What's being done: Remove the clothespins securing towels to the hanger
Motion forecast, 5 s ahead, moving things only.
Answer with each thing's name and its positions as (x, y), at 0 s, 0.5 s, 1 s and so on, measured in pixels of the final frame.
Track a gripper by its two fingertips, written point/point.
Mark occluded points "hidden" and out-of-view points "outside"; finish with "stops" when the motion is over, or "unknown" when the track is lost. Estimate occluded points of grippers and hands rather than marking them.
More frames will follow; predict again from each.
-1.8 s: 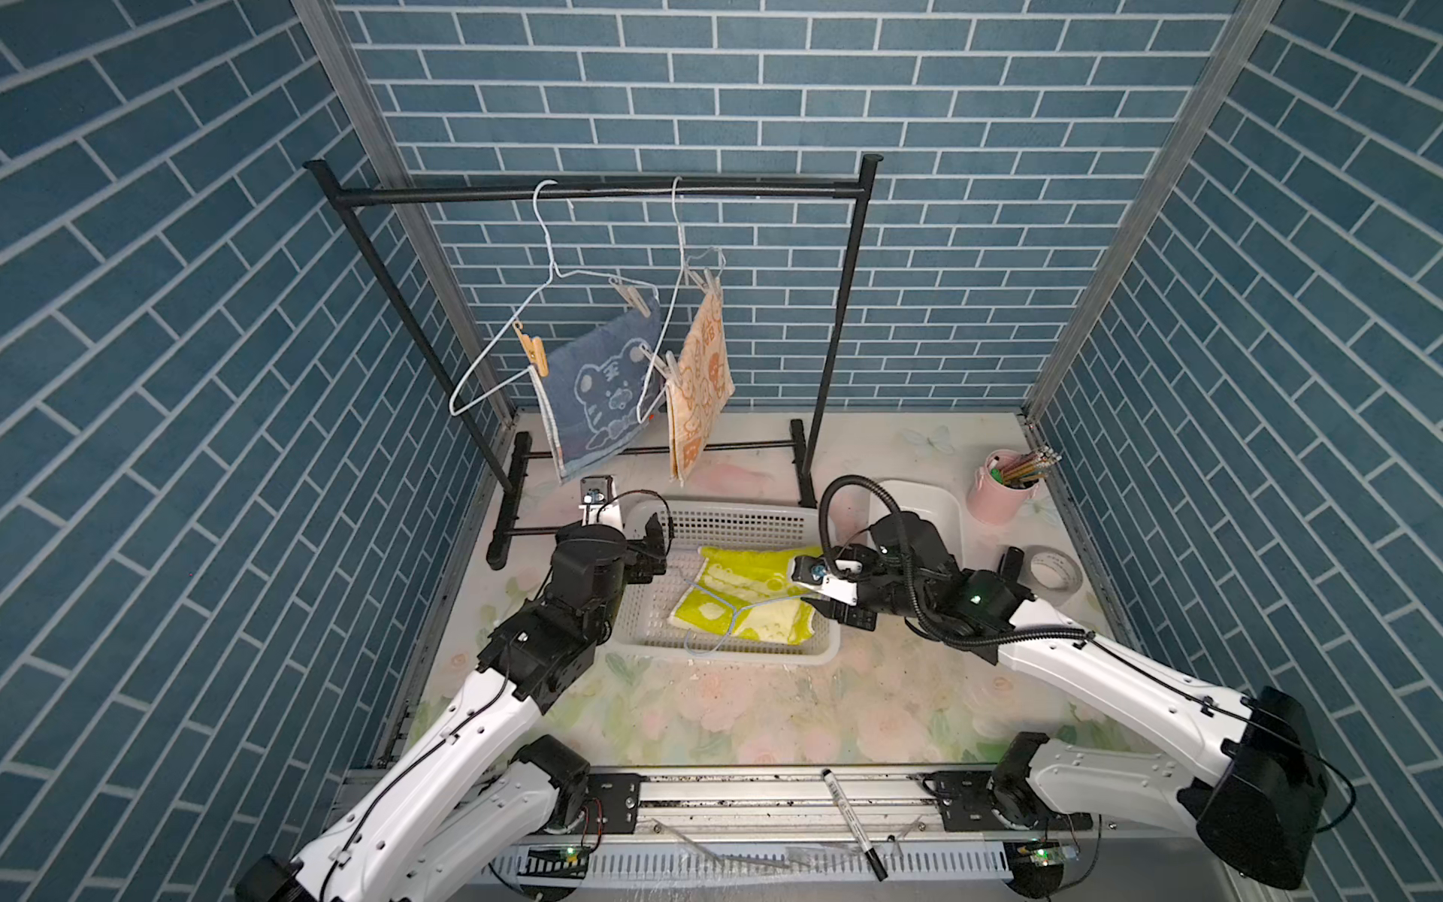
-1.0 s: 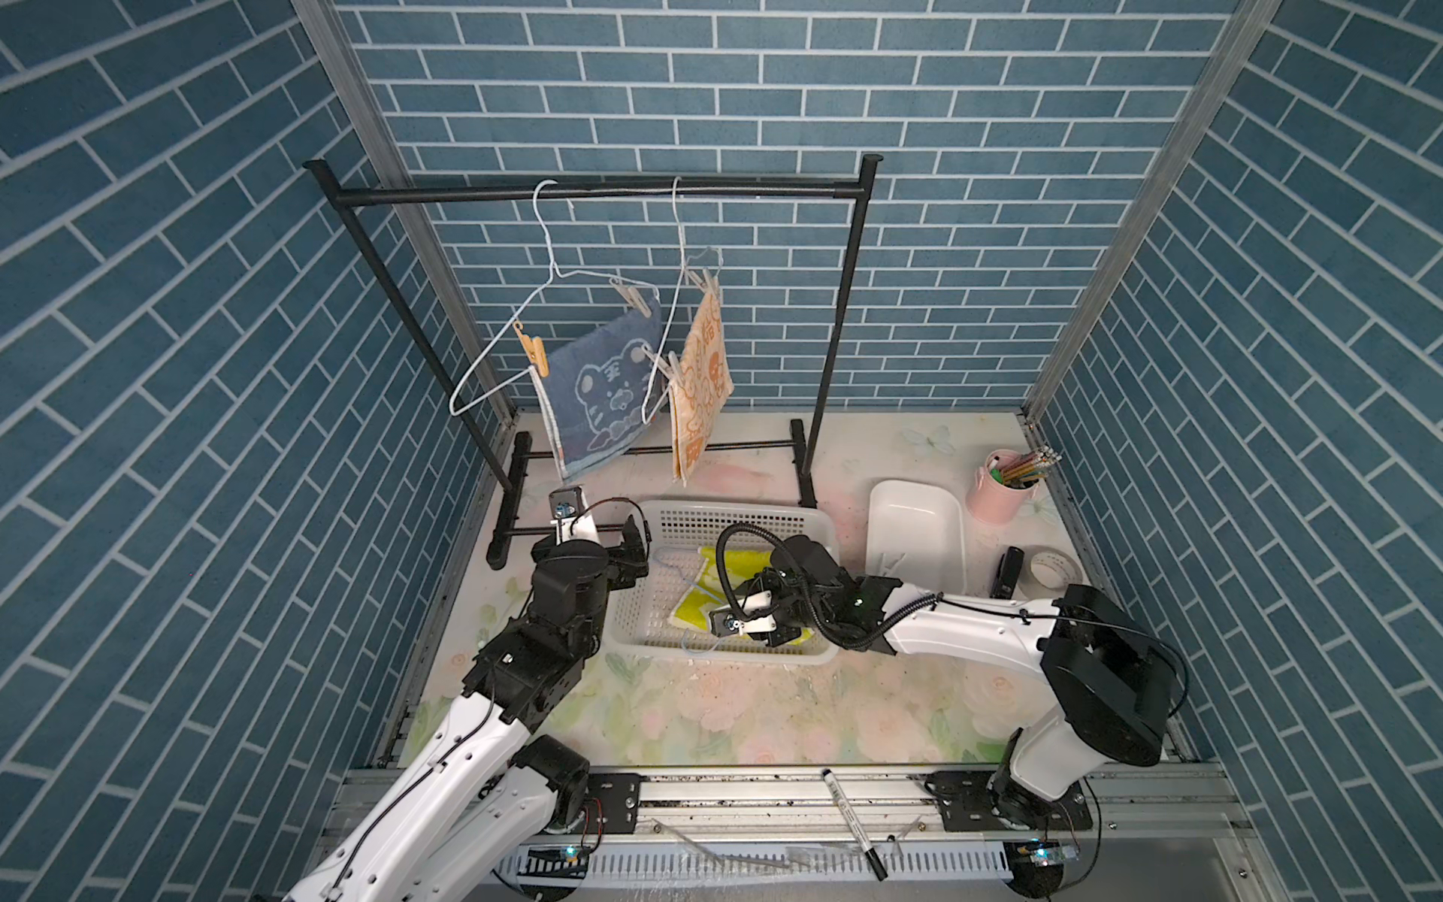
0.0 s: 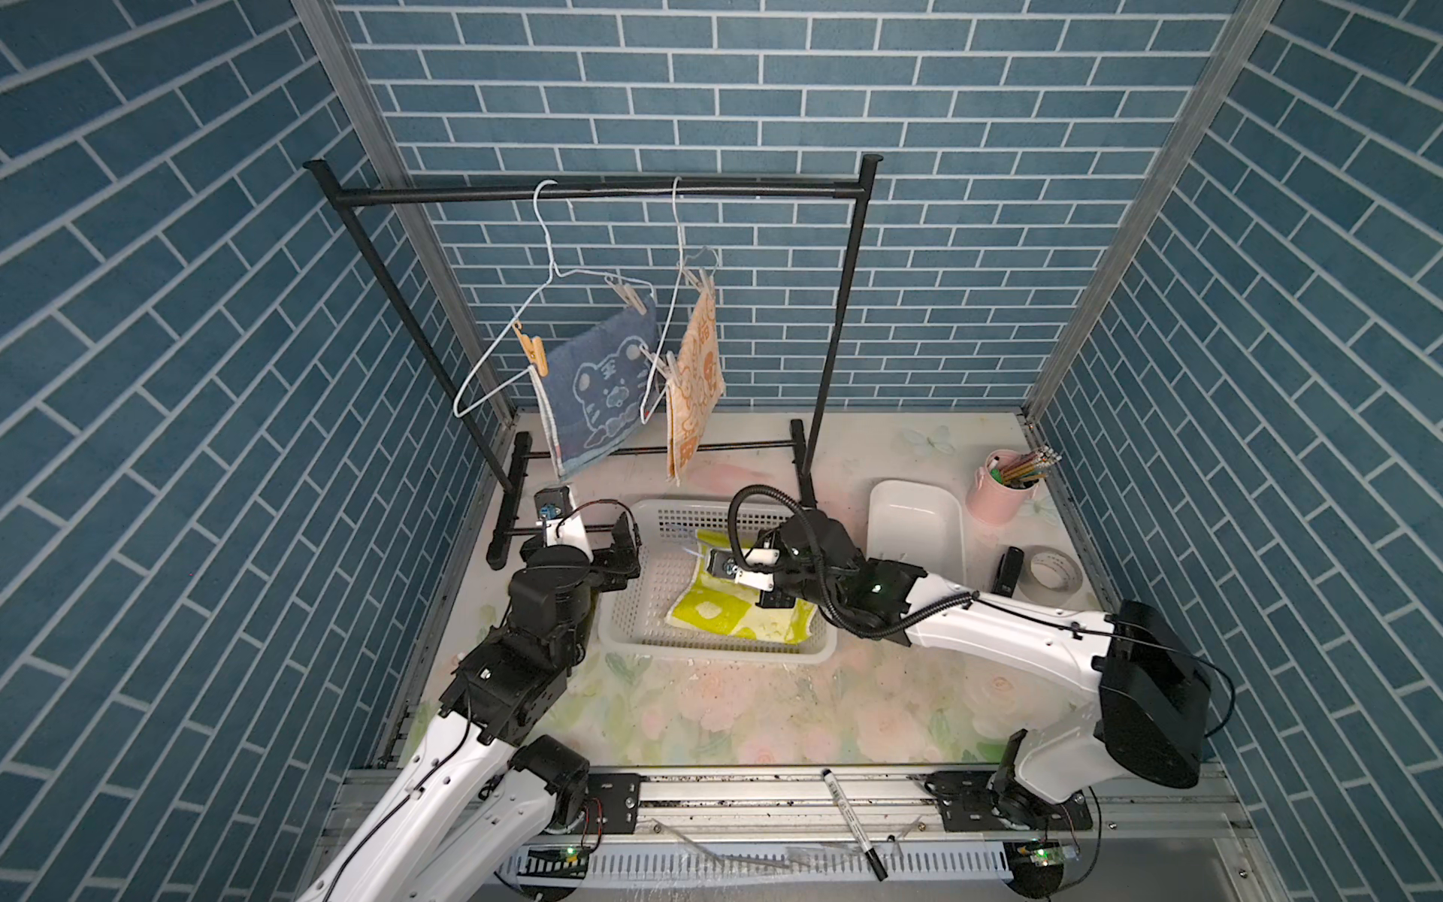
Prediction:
yellow-green towel: (744, 591) (756, 571) (764, 558) (765, 560) (767, 561) (767, 561) (767, 561) (766, 557) (748, 532) (698, 494) (643, 483)
light blue wire hanger: (751, 573) (786, 540) (812, 517) (812, 519) (812, 519) (812, 519) (812, 519) (815, 520) (829, 521) (853, 523) (886, 529)
left gripper: (622, 516)/(636, 537) (661, 516)/(673, 537) (693, 522)/(702, 542) (703, 541)/(707, 559) (711, 550)/(713, 568) (711, 553)/(713, 566) (703, 558)/(706, 565) (698, 540)/(701, 547) (688, 478)/(691, 485) (648, 395)/(653, 402) (618, 331)/(624, 338)
right gripper: (721, 568)/(726, 577) (766, 527)/(770, 534) (798, 496)/(802, 503) (796, 496)/(800, 503) (796, 496)/(800, 503) (796, 496)/(800, 503) (796, 496)/(800, 503) (800, 497)/(804, 504) (811, 498)/(816, 505) (831, 498)/(836, 505) (859, 495)/(863, 502)

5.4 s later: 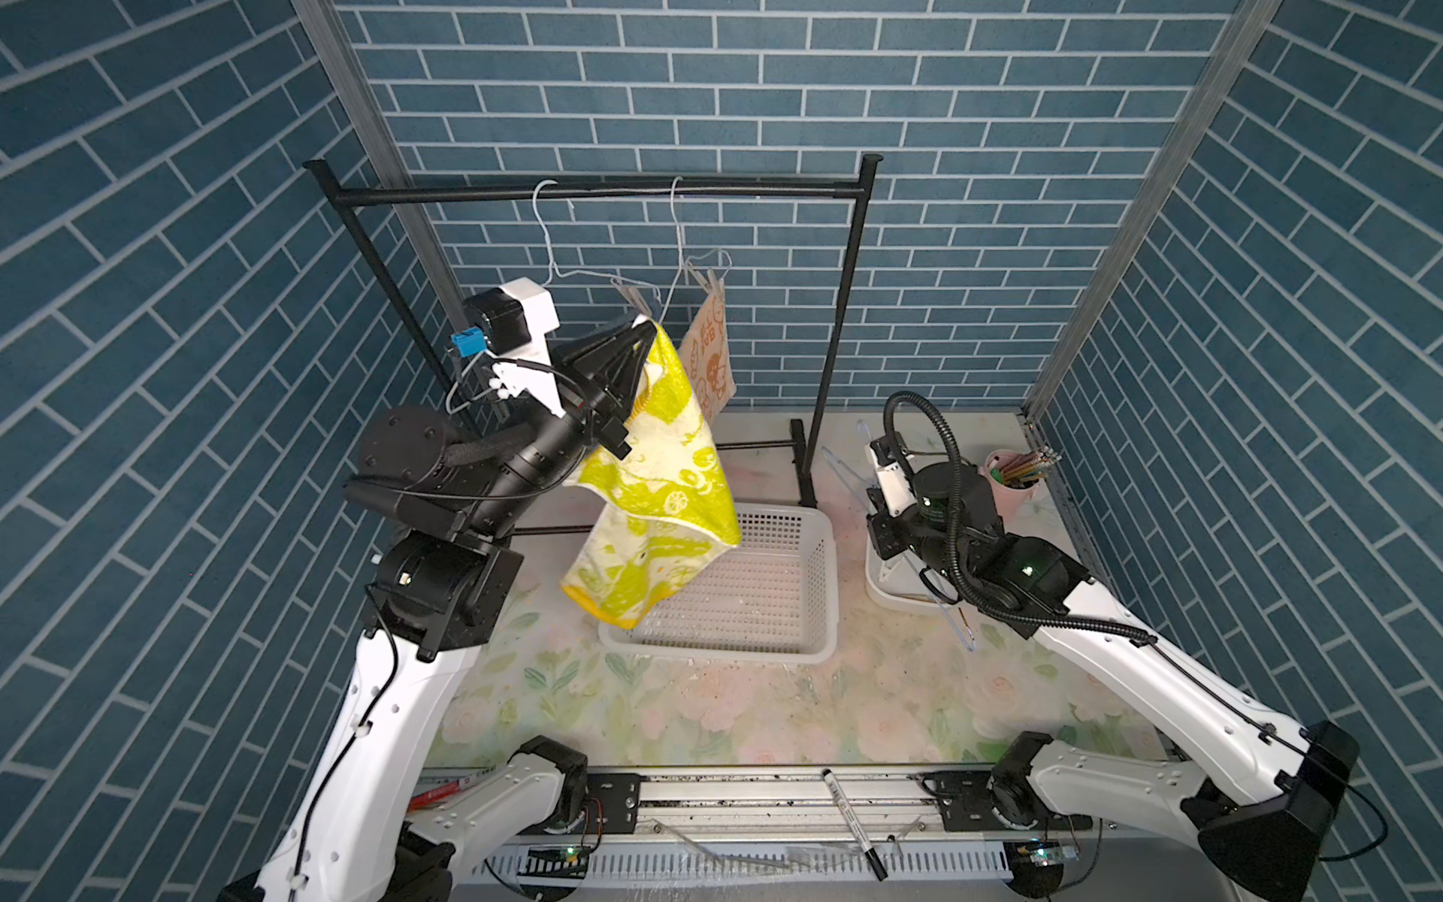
yellow-green towel: (656, 485) (742, 521) (733, 570) (734, 598) stops
light blue wire hanger: (897, 532) (904, 532) (907, 534) (909, 534) (897, 533) (863, 549) (843, 553) (825, 541) (810, 541) stops
left gripper: (649, 322)/(654, 329) (683, 422)/(688, 428) (712, 500)/(715, 508) (721, 529)/(715, 559) (709, 497)/(728, 523) (755, 483)/(770, 522) (768, 492)/(778, 528) (761, 508)/(765, 528) (751, 515)/(753, 530) (750, 516)/(751, 534) (751, 500)/(754, 542)
right gripper: (870, 492)/(875, 498) (877, 492)/(882, 498) (880, 492)/(885, 498) (880, 493)/(885, 500) (858, 497)/(862, 504) (825, 515)/(829, 522) (812, 518)/(813, 527) (837, 520)/(825, 542) (891, 560)/(872, 598) (900, 575)/(887, 598) (898, 581)/(892, 590)

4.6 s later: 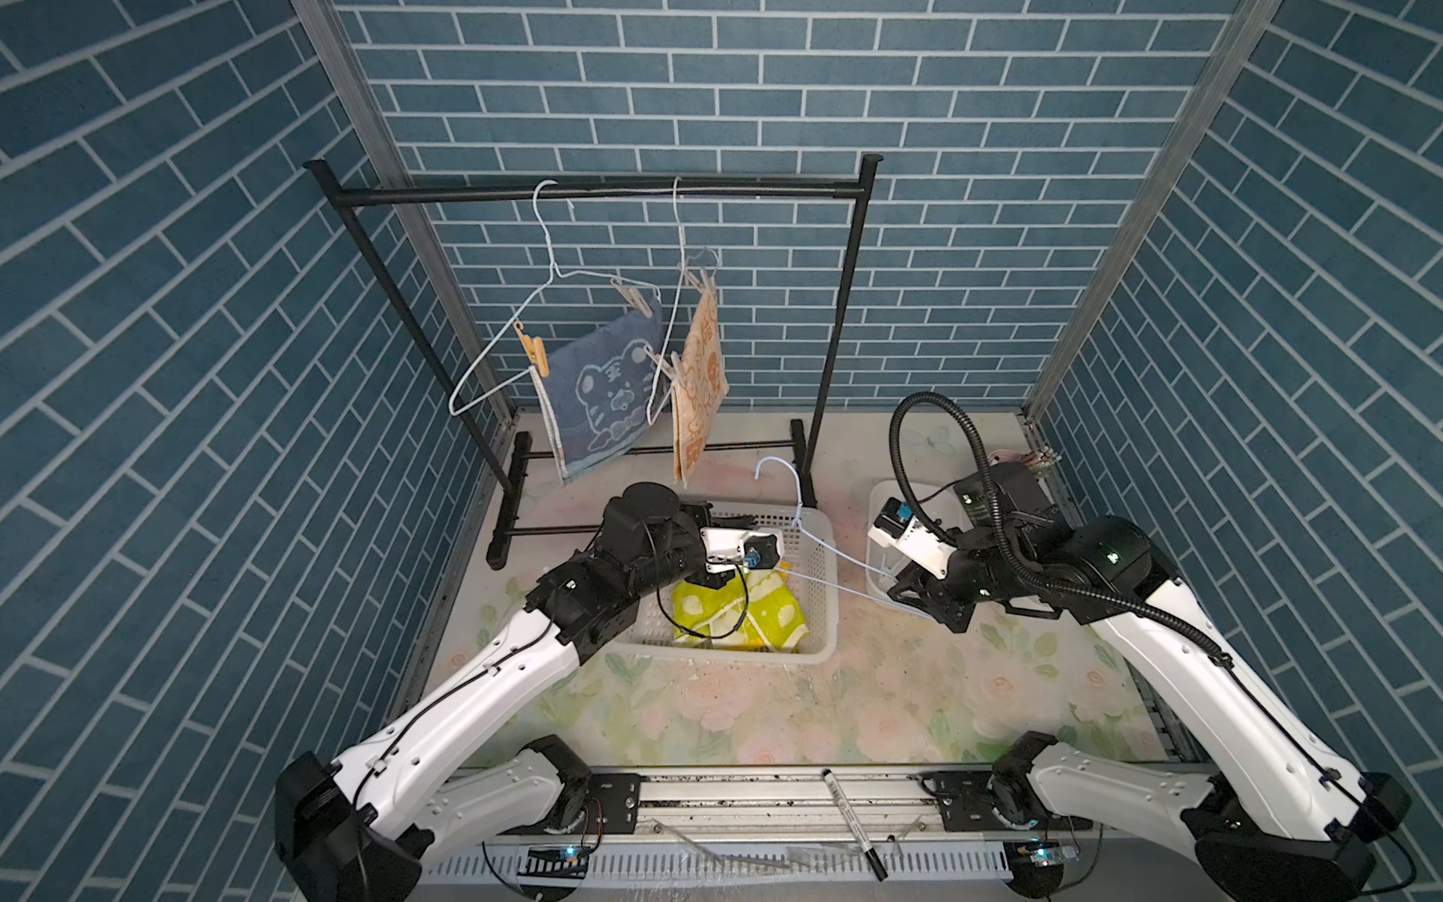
light blue wire hanger: (807, 546) (814, 534) (856, 498) (840, 349) (827, 257) (820, 260) (816, 279) (820, 289) (825, 300) stops
left gripper: (751, 516)/(751, 534) (751, 496)/(755, 543) (694, 469)/(726, 518) (637, 494)/(686, 529) (618, 502)/(673, 528) (613, 506)/(670, 531) (618, 485)/(666, 512) (633, 417)/(654, 450) (647, 350)/(643, 388) (681, 318)/(674, 352) (681, 322)/(676, 334)
right gripper: (900, 577)/(888, 595) (897, 582)/(893, 589) (929, 550)/(925, 557) (893, 430)/(889, 437) (855, 353)/(851, 359) (839, 346)/(831, 355) (851, 371)/(836, 382) (888, 416)/(868, 420) (924, 460)/(900, 458) (931, 471)/(906, 469) (931, 476)/(906, 474)

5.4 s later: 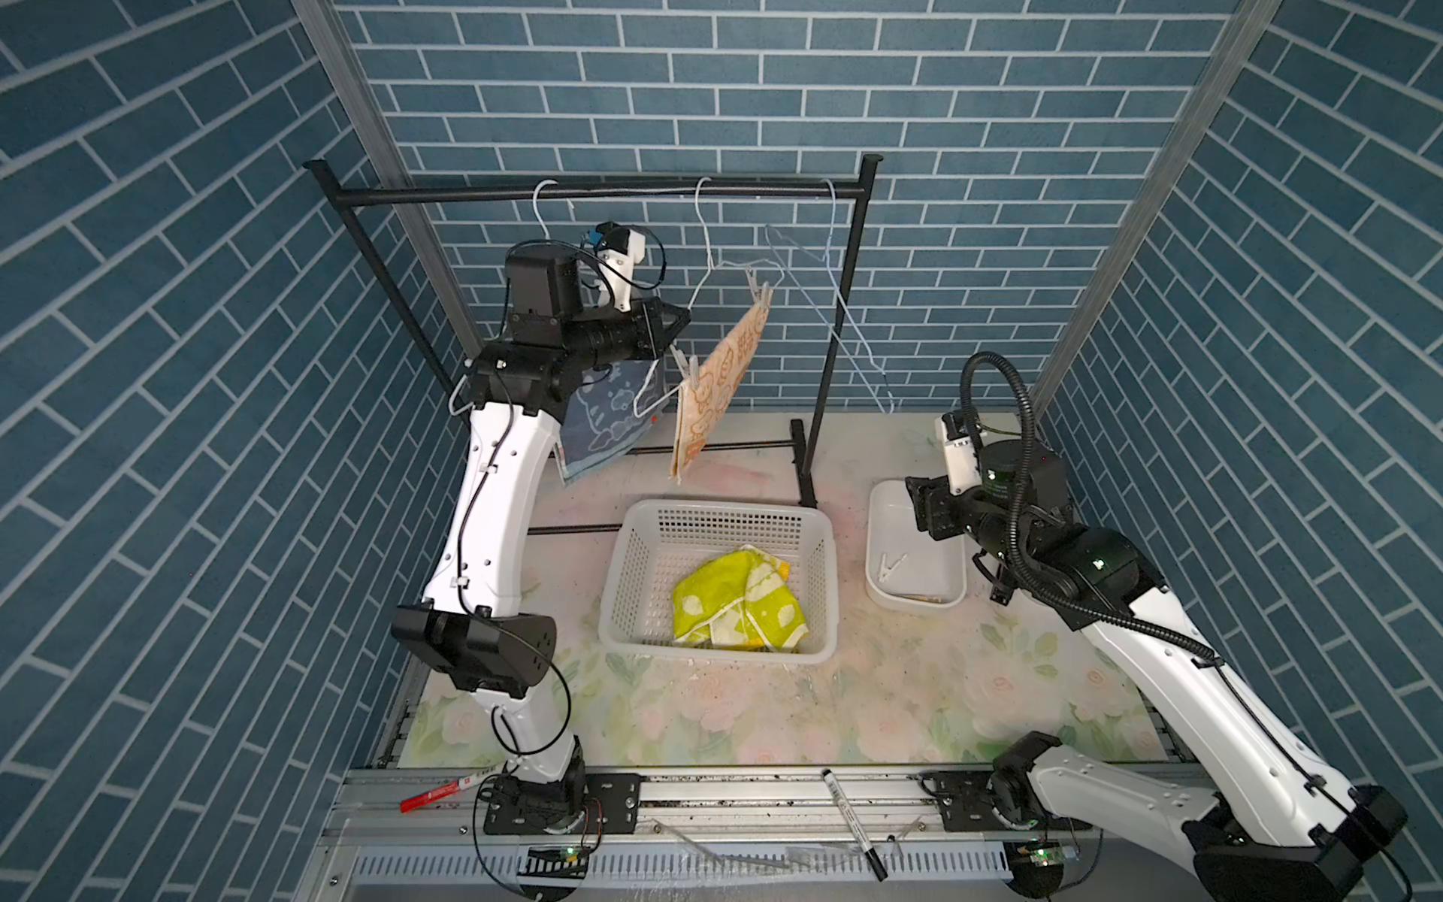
light blue wire hanger: (830, 295) (807, 298) (791, 300) (806, 298) (822, 299) stops
orange patterned towel: (717, 381) (726, 370) (683, 446) (682, 511) (698, 555) (714, 573) (721, 566) stops
white wire hanger: (703, 298) (699, 277) (663, 388) (653, 455) (697, 502) (729, 518) (741, 512) (741, 507) (739, 507) (737, 509) (748, 514)
grey clothespin: (683, 365) (676, 352) (649, 453) (641, 520) (682, 556) (719, 572) (741, 569) (746, 567) stops
beige clothespin: (760, 289) (755, 259) (708, 343) (699, 400) (731, 450) (746, 468) stops
left gripper: (690, 311)/(688, 320) (679, 295)/(676, 304) (652, 397)/(649, 406) (640, 461)/(638, 470) (693, 497)/(692, 508) (729, 506)/(730, 517) (738, 492)/(742, 502) (736, 486)/(741, 495) (734, 485)/(740, 494) (733, 485)/(742, 494) (684, 491)/(714, 485)
right gripper: (929, 480)/(906, 478) (929, 483)/(906, 480) (922, 480)/(900, 476) (902, 479)/(892, 483) (864, 483)/(882, 512) (820, 508)/(855, 545) (776, 535)/(814, 569) (750, 547)/(784, 579) (742, 555)/(766, 578) (738, 561)/(748, 571) (748, 564)/(753, 568)

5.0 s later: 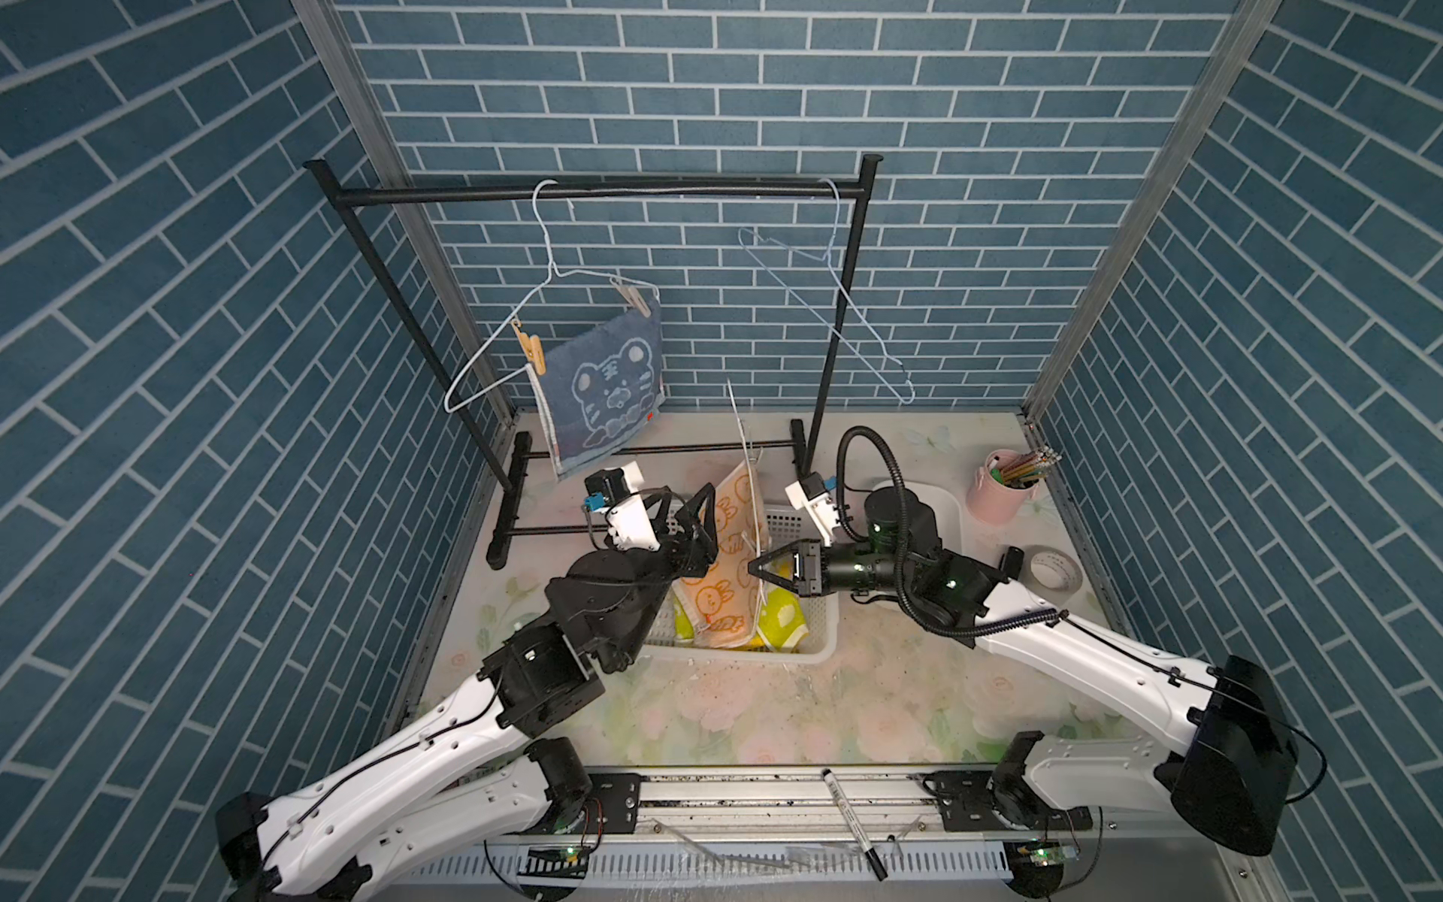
orange patterned towel: (721, 561) (720, 560) (719, 559) (719, 559) (719, 559) (719, 559) (713, 575) (715, 591) stops
grey clothespin: (755, 575) (761, 573) (762, 573) (762, 573) (762, 573) (760, 571) (758, 557) (764, 561) (767, 556) stops
beige clothespin: (742, 460) (740, 456) (740, 456) (740, 456) (740, 456) (735, 458) (706, 489) (667, 525) (650, 546) (632, 567) (626, 575)
left gripper: (681, 492)/(713, 485) (653, 499)/(681, 492) (685, 448)/(716, 467) (715, 422)/(737, 453) (728, 426)/(744, 451) (730, 435)/(737, 444) (717, 449)/(721, 458) (724, 467)/(726, 476) (723, 475)/(727, 483) (722, 484)/(728, 491) (722, 488)/(729, 495)
right gripper: (749, 564)/(753, 568) (756, 562)/(761, 568) (758, 561)/(762, 568) (758, 559)/(762, 566) (758, 557)/(762, 564) (755, 555)/(760, 561) (800, 528)/(830, 552) (861, 525)/(888, 559) (841, 537)/(854, 577) (820, 548)/(819, 595) (801, 550)/(796, 595)

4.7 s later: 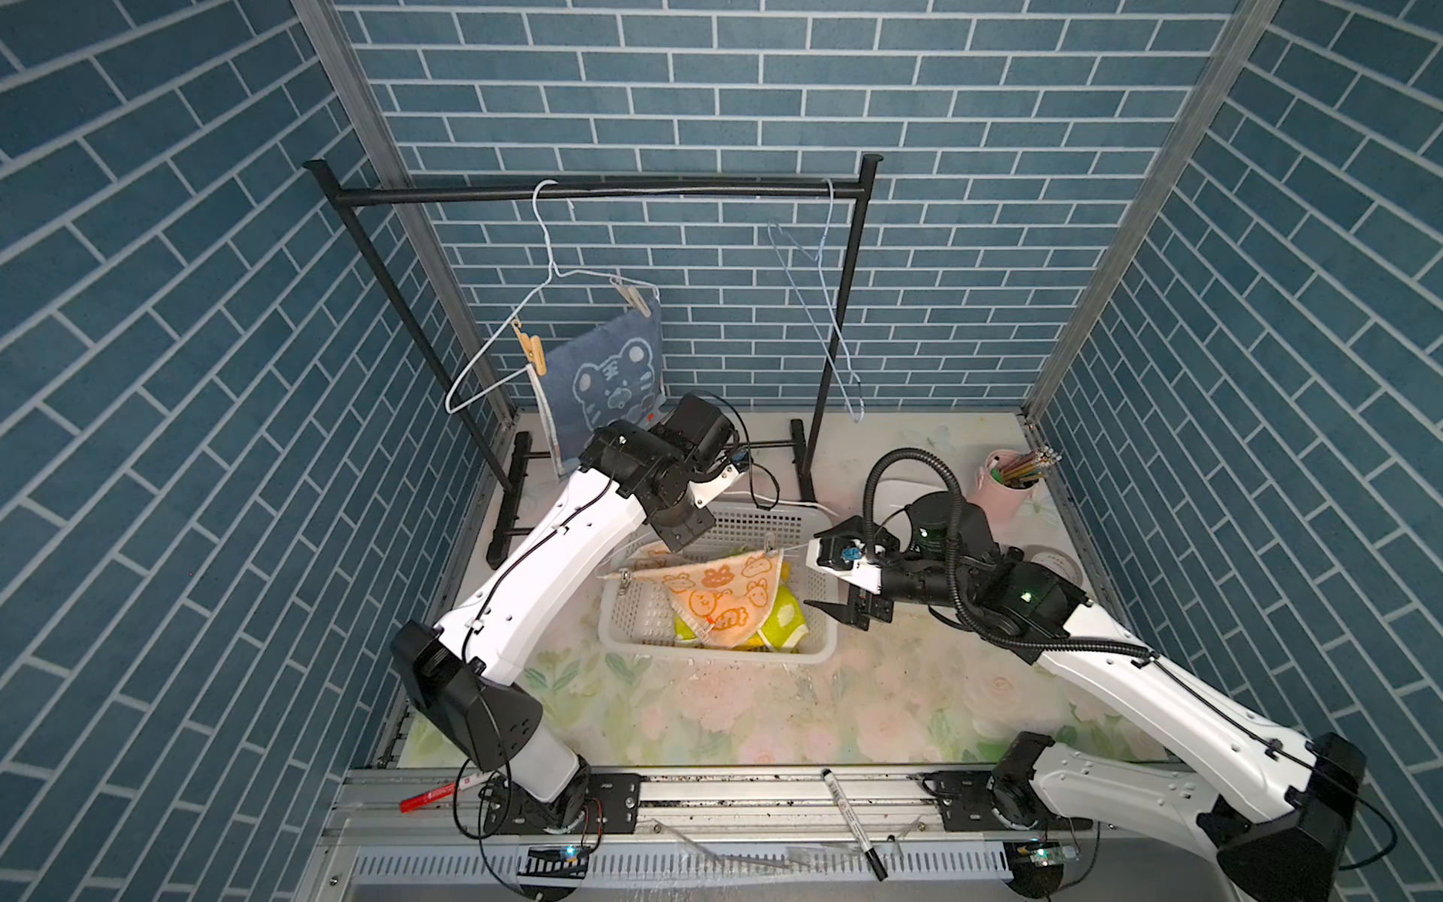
grey clothespin: (771, 548) (771, 550) (771, 552) (771, 552) (771, 552) (782, 551) (823, 554) (881, 567) (916, 571) stops
left gripper: (721, 487)/(728, 494) (723, 489)/(729, 496) (724, 492)/(730, 498) (724, 492)/(730, 498) (725, 492)/(731, 498) (728, 492)/(735, 498) (730, 491)/(737, 498) (730, 489)/(737, 496) (730, 488)/(737, 494) (735, 494)/(741, 501) (753, 511)/(759, 518)
right gripper: (812, 552)/(805, 602) (794, 549)/(790, 591) (776, 546)/(776, 580) (769, 550)/(771, 564) (769, 550)/(771, 561) (780, 548)/(782, 559) (821, 549)/(822, 560) (879, 560)/(878, 571) (915, 557)/(912, 572) (910, 530)/(915, 561) (888, 502)/(862, 531)

